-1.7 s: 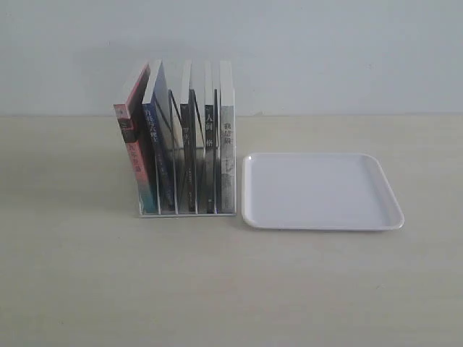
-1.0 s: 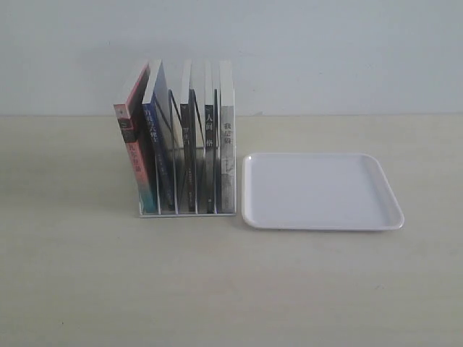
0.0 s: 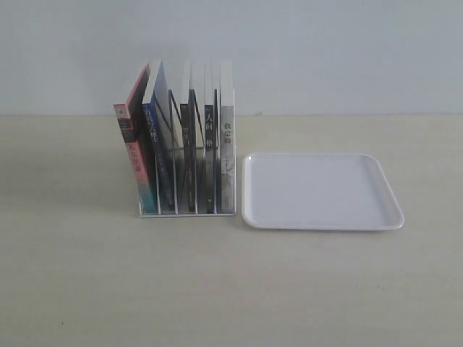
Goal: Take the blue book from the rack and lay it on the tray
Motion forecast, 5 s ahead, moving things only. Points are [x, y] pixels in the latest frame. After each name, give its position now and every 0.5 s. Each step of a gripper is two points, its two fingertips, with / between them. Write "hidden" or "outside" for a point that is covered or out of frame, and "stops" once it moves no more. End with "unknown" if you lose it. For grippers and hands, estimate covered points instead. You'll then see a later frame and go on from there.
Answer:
white book: [227, 136] [227, 136] [227, 136] [227, 136] [227, 136] [227, 136] [228, 121] [229, 103] [229, 80] [229, 83] [223, 115]
robot's right gripper: outside outside [305, 4]/[306, 4] [240, 34]/[252, 33] [217, 80]/[252, 76] [220, 93]/[254, 90] [214, 115]/[246, 112] [223, 113]/[237, 113] [224, 30]/[240, 30] [223, 33]/[239, 33] [214, 89]/[228, 89]

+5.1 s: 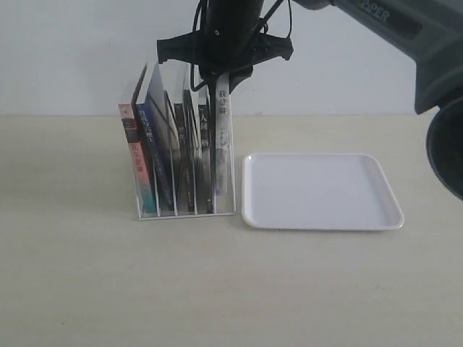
white book: [222, 123] [221, 128] [220, 134] stops
black book with white title: [205, 137] [203, 137] [201, 137] [200, 137] [200, 137] [198, 137] [201, 104] [201, 89] [202, 103] [204, 123] [206, 137]
robot's right gripper: [211, 91]/[226, 91] [214, 57]/[217, 57] [163, 24]/[163, 24] [169, 72]/[197, 68] [170, 96]/[197, 93] [181, 113]/[196, 111] [190, 97]/[198, 96] [194, 36]/[203, 35] [194, 37]/[203, 37] [192, 90]/[200, 89] [189, 50]/[192, 50]

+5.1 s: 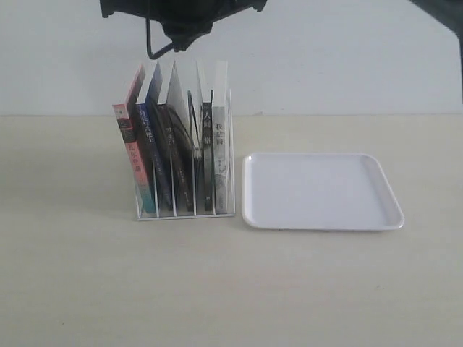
blue book: [156, 137] [156, 137] [156, 137] [160, 137] [164, 137] [166, 67] [173, 68] [214, 23] [370, 13] [378, 90] [362, 141]
robot's right gripper: [181, 47]/[181, 47] [143, 80]/[153, 79] [126, 92]/[152, 89] [140, 114]/[164, 111] [155, 117]/[164, 115] [160, 17]/[171, 17] [166, 24]/[177, 23] outside outside [362, 45]/[372, 37] [339, 121]/[346, 115]

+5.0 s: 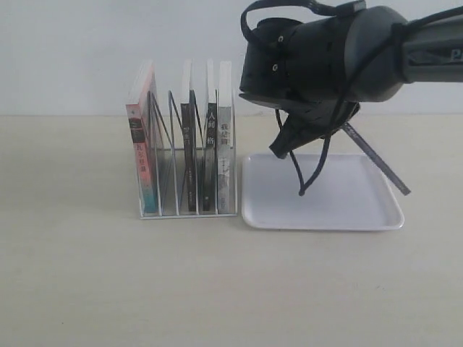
blue book: [362, 141] [344, 145] [347, 154] [350, 159] [327, 176] [312, 187] stops
robot's right gripper: [339, 121]/[346, 115] [321, 125]/[328, 119] [332, 134]/[339, 129] [316, 142]/[347, 119] [324, 60]/[367, 39] outside outside outside outside outside outside

